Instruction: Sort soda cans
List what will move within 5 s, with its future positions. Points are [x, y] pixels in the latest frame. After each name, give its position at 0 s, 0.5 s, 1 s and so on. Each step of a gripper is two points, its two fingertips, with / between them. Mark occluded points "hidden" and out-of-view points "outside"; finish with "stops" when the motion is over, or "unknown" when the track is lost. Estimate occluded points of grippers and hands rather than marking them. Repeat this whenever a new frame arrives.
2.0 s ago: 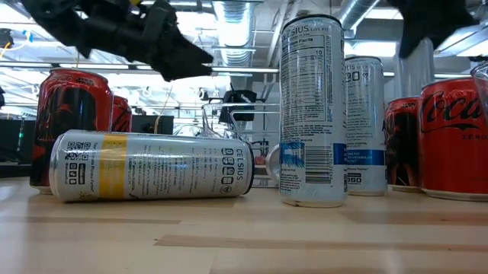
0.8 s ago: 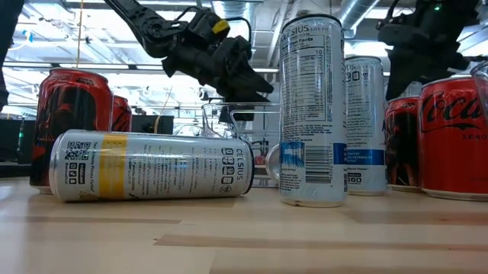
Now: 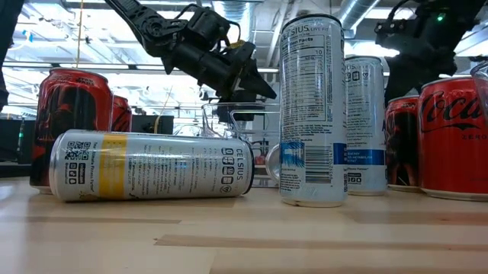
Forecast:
silver Celsius can: [274, 162] [274, 162] [274, 162] [274, 162] [274, 162] [274, 162] [272, 162] [269, 162] [265, 163] stops
clear plastic bin: [255, 145] [255, 145] [255, 145] [255, 145] [255, 145] [256, 145] [257, 145] [251, 146] [244, 146] stops
robot's left gripper: [264, 111]/[274, 96] [263, 114]/[273, 99] [259, 118]/[273, 100] [252, 110]/[275, 92] [279, 134]/[307, 120] [271, 156]/[301, 148] [262, 163]/[292, 158] [250, 175]/[277, 173] [259, 162]/[282, 160] [270, 119]/[285, 117] [263, 148]/[288, 143]
robot's right gripper: [382, 107]/[399, 109] [375, 72]/[391, 79] outside/[382, 16] outside outside outside outside outside stops

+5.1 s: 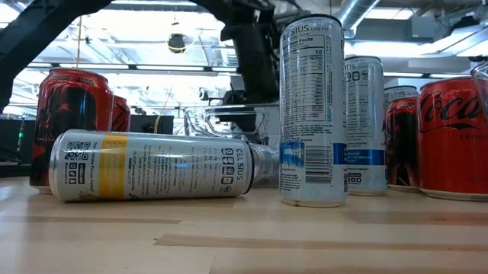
silver Celsius can: [264, 163] [258, 158] [267, 126] [288, 46] [281, 10] [267, 1] [264, 0] [265, 0] [265, 0] [280, 6] [266, 72]
robot's left gripper: [257, 153]/[286, 148] [236, 174]/[264, 175] [272, 139]/[296, 134] [291, 53]/[311, 49] outside outside outside outside outside outside outside
robot's right gripper: outside outside outside outside outside outside outside outside outside outside [257, 38]/[266, 54]

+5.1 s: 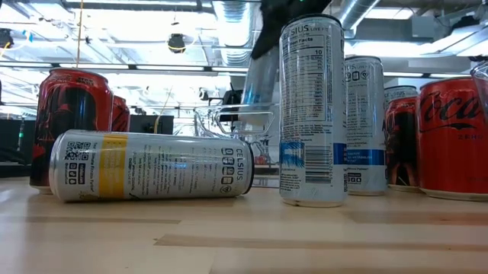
silver Celsius can: [261, 88] [251, 129] [248, 137] [246, 143] stops
white and blue Celsius can: [363, 126] [363, 126] [363, 126] [363, 126] [363, 126] [363, 126] [363, 126] [363, 126] [363, 126] [358, 126] [350, 127]
robot's left gripper: outside outside [180, 21]/[189, 7] [178, 37]/[188, 26] [175, 41]/[184, 31] [177, 41]/[183, 31] [176, 41]/[185, 29] [176, 42]/[185, 29] [169, 59]/[179, 50] [168, 62]/[179, 53] [169, 64]/[180, 56]
robot's right gripper: [252, 55]/[262, 67] [241, 93]/[254, 101] [236, 112]/[249, 119] [231, 111]/[250, 120] [249, 62]/[269, 79] outside outside/[344, 13] [361, 16]/[335, 49] [369, 62]/[343, 84] [367, 91]/[347, 107] [352, 89]/[340, 102]

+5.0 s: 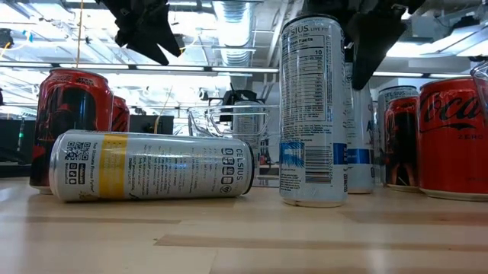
white and blue Celsius can: [350, 127] hidden hidden hidden [277, 137] [276, 141] stops
robot's left gripper: [169, 64]/[180, 56] [169, 64]/[180, 56] [174, 65]/[186, 55] [175, 64]/[189, 53] [174, 64]/[189, 53] [175, 64]/[190, 52] [184, 57]/[198, 42] [205, 31]/[211, 9] outside outside outside
robot's right gripper: [352, 89]/[340, 102] [333, 7]/[326, 31] [294, 38]/[297, 49] [274, 95]/[278, 100] [277, 110]/[280, 114] [275, 109]/[280, 114] [273, 73]/[283, 84] outside/[300, 19] outside outside [315, 11]/[294, 66]

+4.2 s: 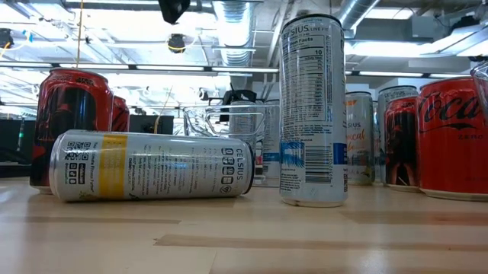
white and blue Celsius can: [313, 111] [315, 111] [317, 111] [316, 112] [319, 78] [308, 11] [278, 54] [247, 97] [245, 113] [242, 130] [242, 139]
robot's left gripper: outside outside outside [218, 4]/outside [217, 4]/outside outside outside outside [205, 15]/outside [206, 23]/[212, 3] [202, 31]/[208, 12]
robot's right gripper: outside outside/[285, 28] [323, 32]/[303, 74] [318, 39]/[305, 68] [324, 11]/[313, 43] outside outside [253, 52]/[259, 65] [242, 98]/[247, 104] [240, 98]/[246, 105] [237, 91]/[245, 101]

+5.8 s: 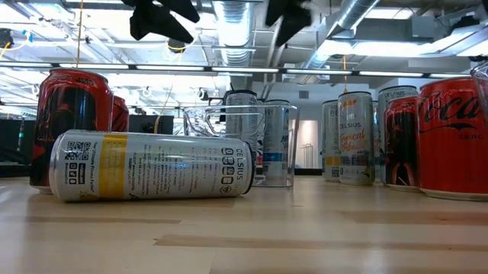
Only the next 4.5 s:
white and blue Celsius can: [400, 137] [400, 137] [400, 137] [400, 137] [400, 137] [400, 137] [404, 135] [390, 64] [330, 26] [300, 71]
robot's left gripper: [193, 40]/[199, 22] [194, 39]/[199, 22] [194, 39]/[199, 22] [194, 39]/[199, 22] [194, 40]/[200, 23] [188, 45]/[193, 28] [184, 49]/[189, 32] stops
robot's right gripper: [265, 27]/[276, 46] outside/[346, 12] [398, 34]/[413, 44] [397, 56]/[423, 67] [384, 89]/[406, 91] [385, 109]/[404, 108] [393, 104]/[407, 105] [386, 34]/[399, 45] outside/[350, 11] [300, 47]/[311, 58]

